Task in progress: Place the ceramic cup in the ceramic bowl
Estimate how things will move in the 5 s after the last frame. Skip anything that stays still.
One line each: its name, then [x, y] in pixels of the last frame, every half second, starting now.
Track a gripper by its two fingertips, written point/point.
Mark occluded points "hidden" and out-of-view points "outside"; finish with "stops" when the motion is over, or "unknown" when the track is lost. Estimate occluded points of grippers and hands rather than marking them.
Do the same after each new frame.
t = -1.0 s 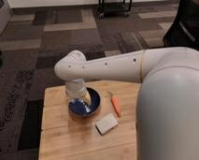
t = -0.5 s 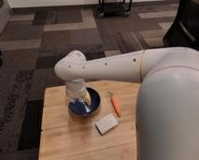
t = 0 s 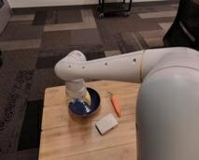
robot's right gripper: [70, 104]/[90, 102] [70, 104]/[90, 102] [70, 104]/[90, 102] [70, 104]/[90, 102] [70, 104]/[90, 102] [72, 104]/[91, 103] [94, 100]/[113, 103] [136, 93]/[157, 97] [136, 92]/[157, 97] [135, 85]/[154, 90] [138, 88]/[155, 92]

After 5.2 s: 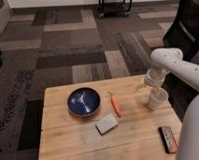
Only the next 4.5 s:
white cup: [158, 98] [152, 94] [133, 80] [101, 73] [87, 77] [85, 86] [84, 95] [85, 94] stops
robot's right gripper: [140, 91]/[154, 94] [146, 88]/[147, 88] [126, 75]/[127, 75] [85, 72]/[86, 72] [74, 83]/[75, 81] [76, 93]/[77, 91] [77, 98]/[78, 96] [77, 104]/[83, 92] [75, 105]/[86, 87] [74, 102]/[87, 84]

